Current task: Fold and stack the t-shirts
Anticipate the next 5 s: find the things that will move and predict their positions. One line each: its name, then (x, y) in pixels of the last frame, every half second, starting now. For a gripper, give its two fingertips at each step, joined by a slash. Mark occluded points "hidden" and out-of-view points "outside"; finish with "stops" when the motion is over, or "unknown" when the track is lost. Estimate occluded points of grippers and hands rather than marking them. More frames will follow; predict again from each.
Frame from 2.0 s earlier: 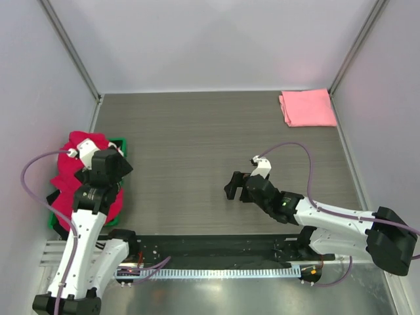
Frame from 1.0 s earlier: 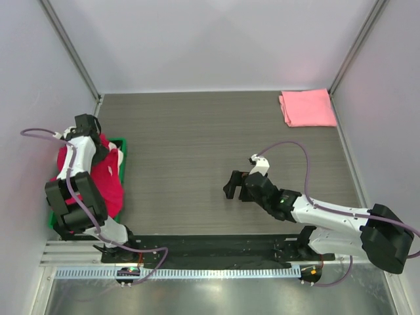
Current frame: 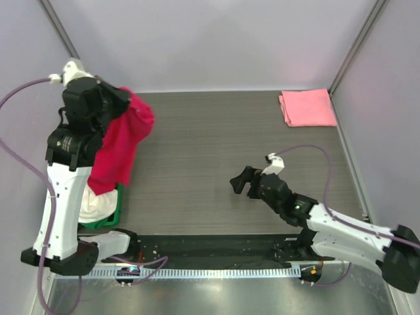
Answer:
red t-shirt: (117, 141) (176, 150) (202, 154) (206, 154) (206, 154) (217, 180) stops
robot's left gripper: (129, 93)/(129, 93) (211, 153)/(234, 151) (143, 157)/(168, 152) (126, 175)/(151, 171) (127, 174)/(152, 170) (127, 174)/(151, 170) (145, 172)/(165, 171) (146, 170)/(162, 171) (141, 171)/(150, 171) (145, 171)/(145, 171) (145, 165)/(145, 165)
robot's right gripper: (232, 180)/(251, 182) (260, 166)/(278, 172) (237, 178)/(259, 181) (230, 138)/(249, 141) (244, 151)/(248, 152) (270, 180)/(275, 182) (268, 178)/(286, 185) (263, 179)/(281, 186) (262, 178)/(280, 184) (262, 180)/(280, 186) (259, 154)/(278, 160)

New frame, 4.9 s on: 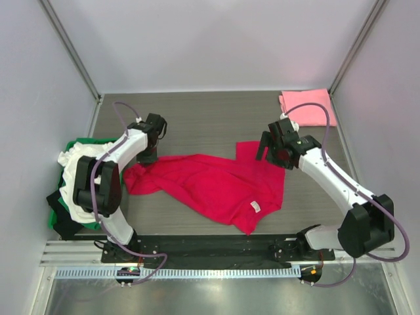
robot's left gripper: (145, 166)/(145, 166) (145, 167)/(146, 167) (145, 171)/(150, 171) (146, 177)/(153, 177) (146, 177)/(149, 177) (147, 177)/(147, 177) (147, 169)/(148, 169) (149, 176)/(153, 175) (150, 175)/(152, 175) (149, 174)/(154, 174) (147, 171)/(152, 170)
robot's right gripper: (259, 159)/(278, 165) (259, 151)/(278, 156) (261, 155)/(280, 160) (263, 157)/(282, 162) (265, 159)/(283, 165) (264, 159)/(283, 165) (268, 147)/(286, 155) (267, 149)/(284, 157) stops

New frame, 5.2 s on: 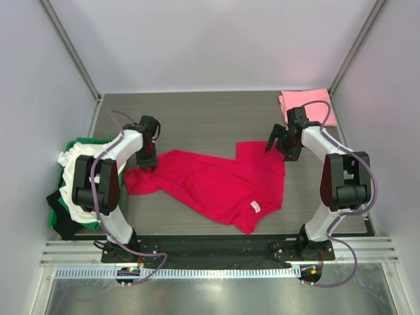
red t-shirt: (218, 182) (218, 182) (218, 182) (218, 182) (218, 182) (218, 182) (220, 161) (230, 165) (236, 177) (225, 179) (210, 183)
robot's left gripper: (149, 172)/(152, 171) (151, 172)/(151, 172) (145, 158)/(145, 158) (145, 159)/(145, 159) (145, 160)/(145, 160) (145, 160)/(145, 160) (134, 137)/(134, 137) (109, 145)/(109, 145) (115, 102)/(115, 102) (149, 135)/(153, 133) (145, 144)/(159, 137)
robot's right gripper: (266, 151)/(283, 159) (268, 151)/(285, 159) (268, 143)/(283, 151) (271, 137)/(285, 143) (271, 139)/(280, 142) (273, 143)/(273, 143) (293, 100)/(293, 100) (361, 113)/(361, 113) (392, 37)/(392, 37) (267, 89)/(276, 90) (249, 109)/(265, 110)

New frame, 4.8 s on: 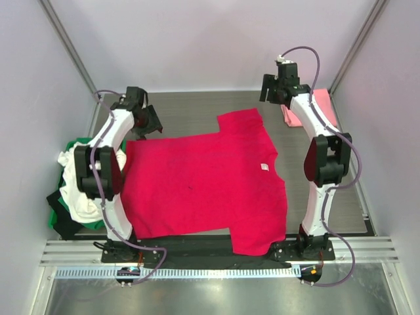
red t-shirt: (210, 183) (210, 183) (211, 181) (227, 166) (228, 166) (229, 163) (228, 155) stops
robot's left gripper: (148, 138)/(161, 131) (146, 168)/(159, 162) (145, 166)/(158, 159) (153, 145)/(165, 139) (153, 180)/(167, 174) (153, 184)/(166, 179) (148, 168)/(162, 162) (139, 205)/(153, 195) (142, 199)/(153, 189) (150, 187)/(150, 187) (141, 178)/(141, 178)
robot's right gripper: (260, 97)/(276, 99) (230, 135)/(244, 137) (249, 131)/(261, 135) (257, 119)/(270, 122) (261, 138)/(276, 142) (265, 171)/(280, 175) (263, 151)/(278, 154) (274, 167)/(290, 175) (271, 181)/(285, 190) (273, 186)/(287, 195) (277, 194)/(292, 204)

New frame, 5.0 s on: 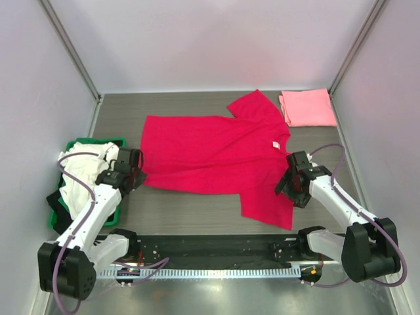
red t-shirt: (225, 156) (224, 156) (216, 145) (216, 146) (216, 146) (216, 146) (217, 150) (219, 157) (221, 163) (219, 159) (216, 153)
robot's left gripper: (141, 178)/(141, 178) (142, 183)/(142, 183) (144, 184)/(144, 184) (145, 187)/(145, 187) (146, 187)/(146, 187) (146, 187)/(146, 187) (147, 187)/(147, 187) (150, 188)/(150, 188) (147, 198)/(147, 198) (149, 191)/(149, 191) (143, 186)/(143, 186)
robot's right gripper: (278, 194)/(293, 204) (269, 197)/(284, 205) (258, 154)/(274, 158) (278, 183)/(291, 189) (274, 174)/(284, 178) (271, 173)/(280, 177) (274, 173)/(274, 173) (286, 181)/(286, 181) (292, 192)/(292, 192) (287, 149)/(287, 149) (276, 129)/(276, 129)

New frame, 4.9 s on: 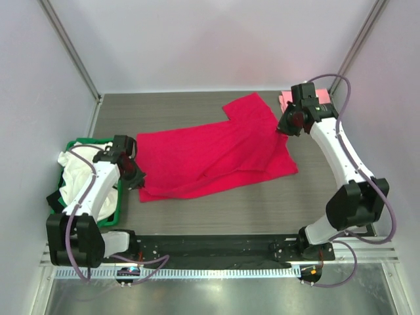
red t-shirt: (217, 153) (216, 151) (216, 151) (216, 151) (216, 152) (225, 159) stops
robot's left gripper: (143, 186)/(143, 186) (138, 182)/(145, 176) (133, 191)/(146, 178) (140, 206)/(150, 192) (145, 194)/(145, 194) (144, 191)/(144, 191) (131, 185)/(144, 170) (126, 180)/(142, 169) stops
robot's right gripper: (278, 130)/(278, 130) (265, 111)/(273, 114) (283, 148)/(294, 154) (285, 166)/(293, 172) (291, 169)/(291, 169) (301, 184)/(302, 184) (294, 171)/(304, 183) (259, 170)/(268, 175) (258, 167)/(267, 172) (260, 168)/(263, 170) (254, 154)/(254, 155)

